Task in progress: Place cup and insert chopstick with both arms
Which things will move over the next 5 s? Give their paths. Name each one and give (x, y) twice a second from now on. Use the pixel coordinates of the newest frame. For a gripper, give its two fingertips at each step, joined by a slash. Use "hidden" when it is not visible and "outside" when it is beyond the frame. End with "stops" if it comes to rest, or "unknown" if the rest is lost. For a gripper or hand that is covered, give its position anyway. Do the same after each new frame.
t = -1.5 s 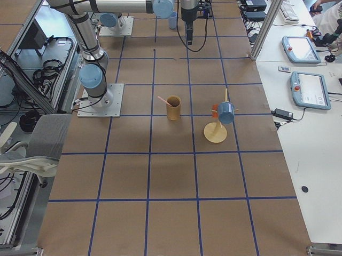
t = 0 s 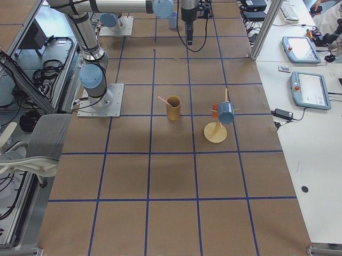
robot's left gripper: outside outside outside outside outside (169, 5)/(171, 12) (169, 8)/(169, 15) (173, 11)/(173, 18) (172, 15)/(171, 21) (172, 16)/(172, 18) (174, 16)/(174, 16)
robot's right gripper: (190, 34)/(190, 45) (190, 36)/(190, 46) (190, 41)/(191, 51) (189, 46)/(190, 57) (189, 49)/(190, 59) (187, 52)/(188, 62) (184, 59)/(184, 70) (182, 65)/(181, 76) (177, 82)/(176, 93) (169, 85)/(171, 97) (165, 91)/(167, 103)

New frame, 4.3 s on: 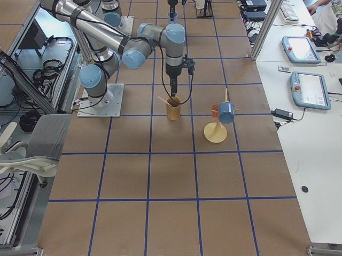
light blue cup: (173, 21) (175, 22) (178, 22) (181, 23) (187, 34) (189, 41) (190, 47) (190, 50) stops
pink chopstick: (168, 103) (168, 103) (168, 103) (168, 103) (170, 106) (172, 105) (174, 100) (181, 82) (182, 71) (187, 58) (195, 44)
robot's left gripper: (172, 16)/(171, 20) (172, 17)/(172, 17) (177, 14)/(177, 14) (182, 18)/(182, 18) (187, 30)/(187, 31) (193, 40)/(193, 40) (192, 45)/(192, 45) (190, 44)/(193, 48) (196, 26)/(201, 33) outside/(199, 6) outside
robot's right gripper: (172, 84)/(173, 96) (167, 88)/(170, 99) (163, 94)/(166, 105) (162, 96)/(164, 106) (161, 101)/(162, 105) (162, 101)/(163, 102) (165, 93)/(165, 94) (170, 74)/(170, 75) (170, 62)/(170, 63) (178, 46)/(178, 47) (189, 30)/(189, 31)

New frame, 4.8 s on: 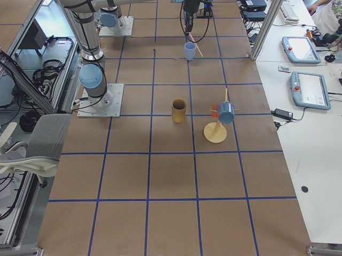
pink chopstick: (196, 45) (193, 41) (190, 37) (188, 35) (186, 36) (185, 37) (185, 40) stops
robot's right gripper: (187, 34)/(187, 35) (186, 25)/(186, 26) (180, 23)/(180, 24) (179, 27)/(179, 27) (177, 26)/(177, 27) (178, 28)/(178, 29) (180, 29)/(180, 31) (187, 27)/(187, 31) (201, 23)/(202, 32) (205, 26)/(205, 35) (201, 33)/(200, 42)

